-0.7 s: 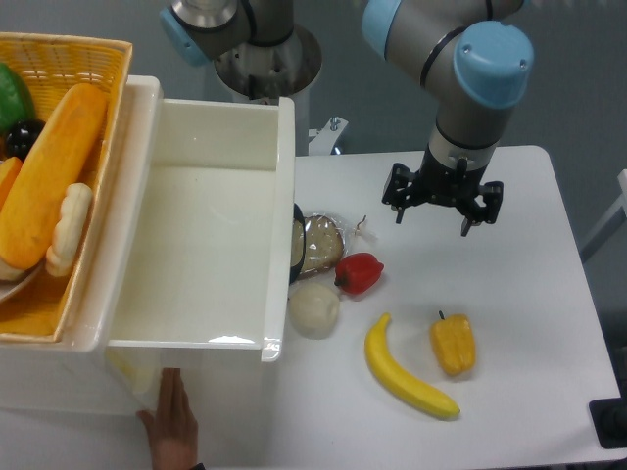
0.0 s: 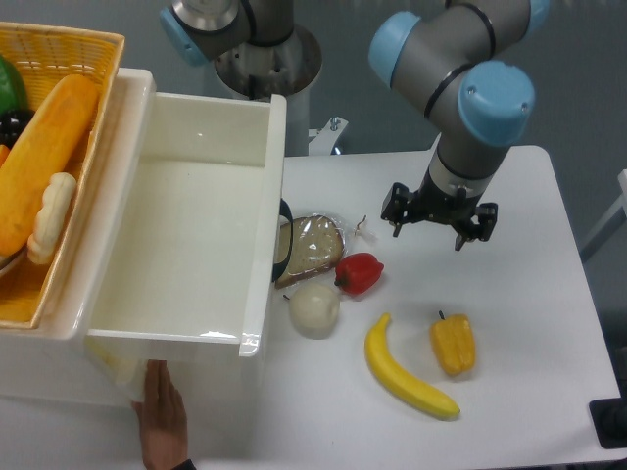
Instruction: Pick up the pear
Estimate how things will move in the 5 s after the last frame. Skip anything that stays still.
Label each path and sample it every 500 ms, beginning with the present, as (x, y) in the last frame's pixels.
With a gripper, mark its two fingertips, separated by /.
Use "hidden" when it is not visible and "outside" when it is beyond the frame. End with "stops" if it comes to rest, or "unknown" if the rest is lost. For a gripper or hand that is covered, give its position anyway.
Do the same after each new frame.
gripper: (455, 245)/(398, 232) (443, 254)/(389, 248) (426, 264)/(375, 265) (397, 276)/(349, 289) (385, 277)/(341, 302) (358, 289)/(318, 321) (352, 290)/(311, 321) (348, 283)/(310, 316) (339, 286)/(301, 318) stops

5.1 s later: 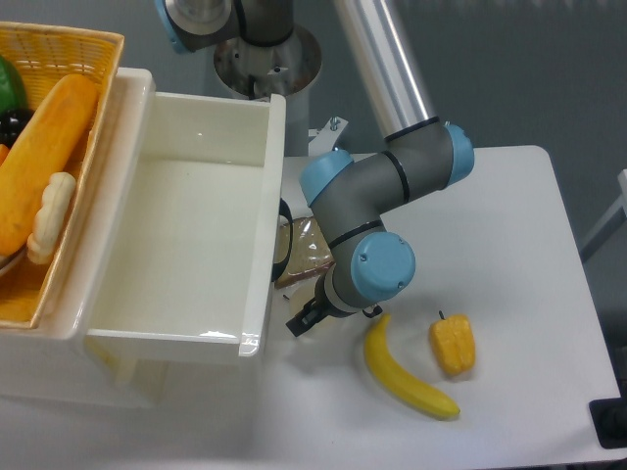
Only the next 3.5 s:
pale pear: (313, 308) (313, 308) (313, 308) (319, 308) (324, 307) (329, 306) (362, 294) (381, 278)
gripper: (337, 290)/(299, 322) (334, 292)/(296, 323) (333, 292)/(296, 323) (331, 293)/(296, 321) (329, 295)/(299, 319) (346, 300)/(316, 320) (380, 289)/(342, 298) (406, 278)/(366, 273)

